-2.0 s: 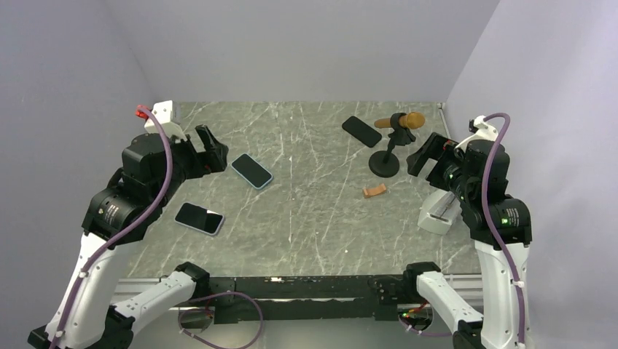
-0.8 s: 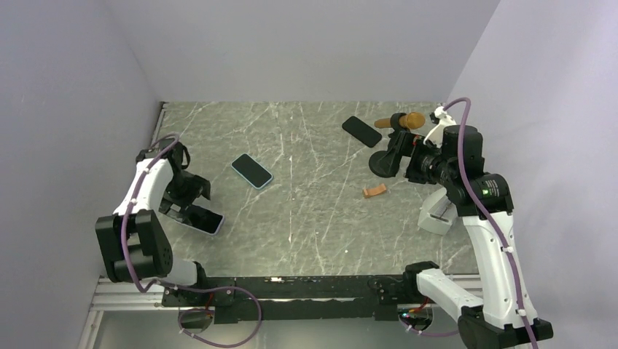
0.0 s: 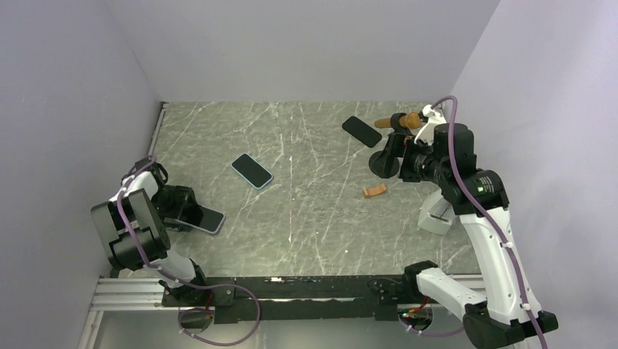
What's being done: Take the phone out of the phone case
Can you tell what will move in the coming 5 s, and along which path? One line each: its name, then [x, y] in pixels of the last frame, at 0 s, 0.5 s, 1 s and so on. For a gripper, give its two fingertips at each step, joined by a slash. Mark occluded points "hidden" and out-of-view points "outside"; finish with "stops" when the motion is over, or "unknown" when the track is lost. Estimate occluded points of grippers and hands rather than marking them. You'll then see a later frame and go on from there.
black phone: [200, 218] [200, 218] [201, 216] [203, 215] [221, 217] [263, 213] [314, 205] [326, 211] [329, 212] [327, 209] [333, 176]
lavender phone case: [200, 219] [200, 219] [201, 217] [203, 216] [221, 218] [263, 214] [315, 206] [328, 212] [330, 213] [328, 210] [333, 176]
robot's left gripper: [187, 230]/[195, 205] [187, 229]/[196, 205] [191, 223]/[201, 198] [196, 225]/[204, 205] [199, 223]/[209, 204] [256, 215]/[275, 204] [308, 198]/[328, 200] [320, 201]/[337, 209] [323, 203]/[341, 211] [324, 198]/[342, 207] [298, 178]/[315, 178]
robot's right gripper: [372, 164]/[401, 166] [366, 158]/[394, 161] [357, 151]/[384, 155] [359, 149]/[386, 154] [365, 167]/[392, 172] [358, 182]/[384, 187] [349, 178]/[368, 185] [344, 176]/[356, 182] [338, 191]/[349, 195] [338, 197]/[340, 197] [345, 169]/[346, 171]

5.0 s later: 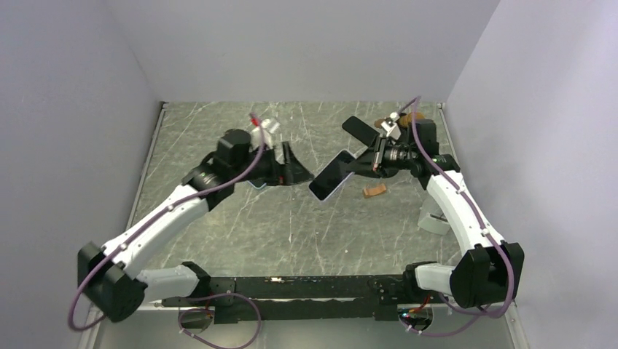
black phone: [333, 175] [326, 156] [325, 153] [325, 151] [325, 133] [319, 109] [311, 111] [310, 127] [316, 129] [318, 129] [326, 126]
lavender phone case: [333, 175] [326, 156] [325, 153] [325, 151] [325, 133] [319, 109] [311, 111] [310, 127] [316, 129] [318, 129] [326, 126]
robot's left gripper: [297, 177]/[314, 177] [301, 177]/[303, 175] [296, 167]/[298, 163] [300, 162]/[300, 161] [296, 140]/[296, 140] [286, 116]/[286, 116] [293, 120]/[281, 123] [300, 129]/[299, 129] [309, 135]/[310, 134] [302, 139]/[305, 134] [292, 144]/[295, 140]
robot's right gripper: [346, 169]/[347, 170] [343, 149]/[344, 151] [343, 146]/[343, 147] [343, 145]/[343, 147] [340, 128]/[340, 130] [338, 104]/[336, 105] [329, 104]/[327, 106] [326, 117]/[326, 118] [317, 120]/[317, 123] [318, 117]/[318, 119] [328, 115]/[327, 117]

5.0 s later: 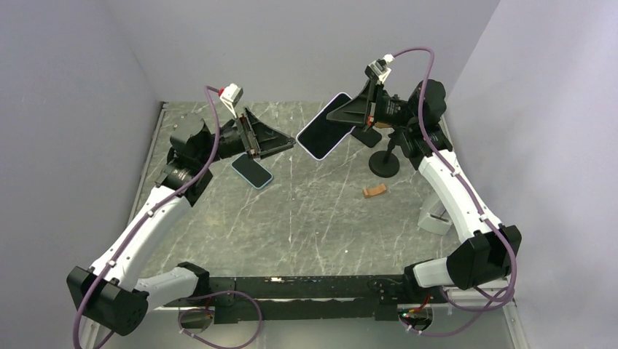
black phone: [326, 126] [325, 128] [324, 119] [324, 112] [324, 110] [323, 110] [324, 123] [324, 134] [321, 130] [318, 119] [311, 122]
lavender phone case: [326, 126] [325, 128] [324, 119] [324, 112] [324, 110] [323, 110] [324, 123] [324, 134] [321, 130] [318, 119] [311, 122]
robot's left gripper: [292, 144]/[294, 140] [301, 144]/[302, 141] [299, 134]/[299, 134] [299, 128]/[299, 128] [298, 127]/[298, 127] [298, 127]/[298, 127] [302, 152]/[302, 152] [302, 164]/[302, 164] [309, 161]/[310, 162] [311, 147]/[311, 147] [294, 141]/[294, 140]
robot's right gripper: [328, 115]/[327, 117] [326, 117]/[326, 118] [325, 108]/[323, 109] [325, 100]/[323, 102] [323, 99]/[322, 100] [322, 99]/[320, 99] [322, 118]/[320, 117] [316, 127]/[314, 127] [308, 118]/[307, 120] [299, 107]/[298, 109] [295, 102]/[294, 105]

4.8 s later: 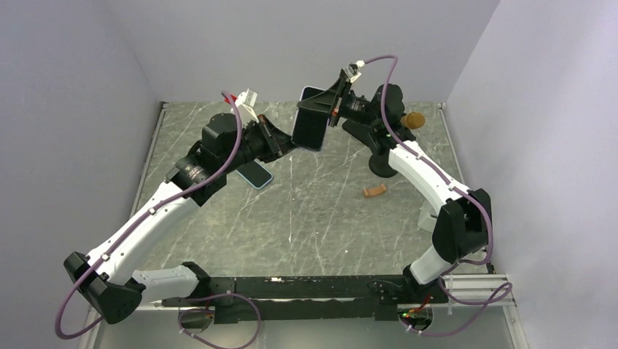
black phone: [311, 119] [312, 130] [306, 152] [310, 151] [312, 147] [311, 147] [303, 142] [284, 126] [277, 123] [275, 120] [276, 118]
lavender phone case: [311, 119] [312, 130] [306, 152] [310, 151] [312, 147] [311, 147] [303, 142] [284, 127] [277, 123] [275, 120] [276, 118]
robot's left gripper: [298, 142]/[299, 142] [290, 146]/[295, 146] [260, 180]/[274, 172] [283, 179]/[288, 169] [288, 171]/[289, 159] [292, 167]/[293, 156] [299, 157]/[299, 157] [275, 137]/[275, 137] [271, 136]/[271, 136] [270, 131]/[270, 130] [270, 129]/[270, 129]
robot's right gripper: [297, 104]/[296, 107] [293, 109]/[293, 112] [303, 138]/[304, 139] [305, 138]/[306, 139] [306, 134]/[307, 136] [305, 134]/[306, 135] [303, 130]/[304, 133] [300, 140]/[306, 147] [291, 144]/[293, 147] [285, 148]/[286, 149] [281, 147]/[282, 149]

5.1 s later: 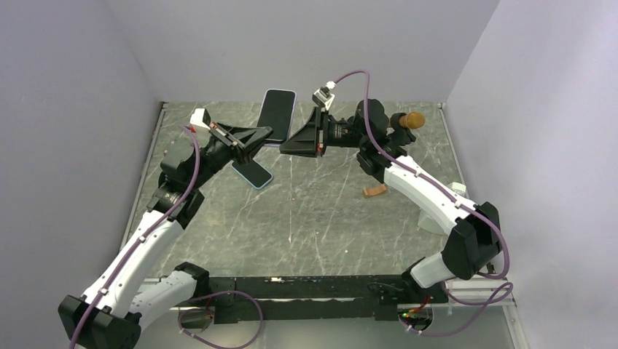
black phone: [276, 118] [274, 118] [280, 127] [250, 147] [205, 164] [188, 163] [187, 170] hidden hidden hidden hidden
lavender phone case: [276, 118] [274, 118] [294, 111] [306, 165] [304, 180] [303, 195] [309, 214] [307, 232] [306, 244] stops
robot's left gripper: [271, 129]/[270, 129] [271, 130]/[271, 130] [274, 141]/[274, 141] [247, 159]/[247, 159] [204, 171]/[204, 170] [186, 171]/[186, 170] [171, 193]/[182, 184] [191, 190]/[214, 175] [234, 200]/[252, 182] [248, 177]/[266, 159] [249, 188]/[268, 172]
robot's right gripper: [280, 146]/[280, 149] [275, 144]/[276, 145] [287, 137]/[289, 137] [314, 190]/[316, 189] [316, 203]/[318, 203] [318, 215]/[319, 215] [322, 231]/[323, 231] [311, 250]/[313, 250] [310, 253]/[332, 250] [319, 228]/[343, 223] [333, 223]/[357, 221]

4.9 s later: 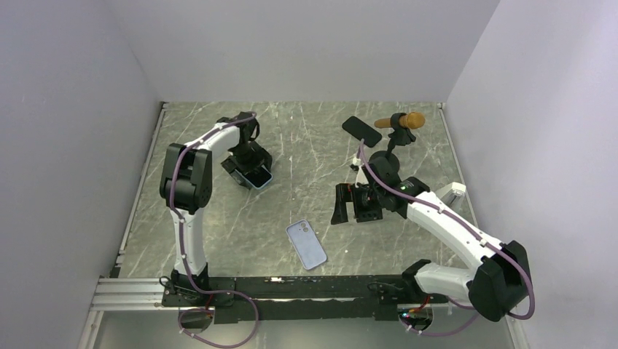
phone with light blue case: [252, 172] [251, 172] [249, 172] [247, 172] [246, 172] [246, 172] [246, 173] [245, 175] [245, 181] [256, 191] [284, 200]
robot's left gripper: [249, 188]/[268, 172] [247, 187]/[265, 171] [244, 181]/[255, 170] [243, 179]/[243, 179] [229, 182]/[251, 168] [235, 175]/[254, 160] [234, 180]/[251, 164] [236, 180]/[250, 168] [234, 183]/[249, 173] [245, 188]/[264, 180] [281, 193]/[300, 193]
robot's right gripper: [332, 222]/[357, 220] [334, 225]/[358, 223] [336, 227]/[360, 224] [336, 225]/[360, 223] [333, 223]/[356, 222] [334, 221]/[357, 220] [334, 219]/[358, 219] [337, 216]/[361, 217] [336, 212]/[360, 213] [321, 181]/[341, 188] [309, 164]/[324, 173]

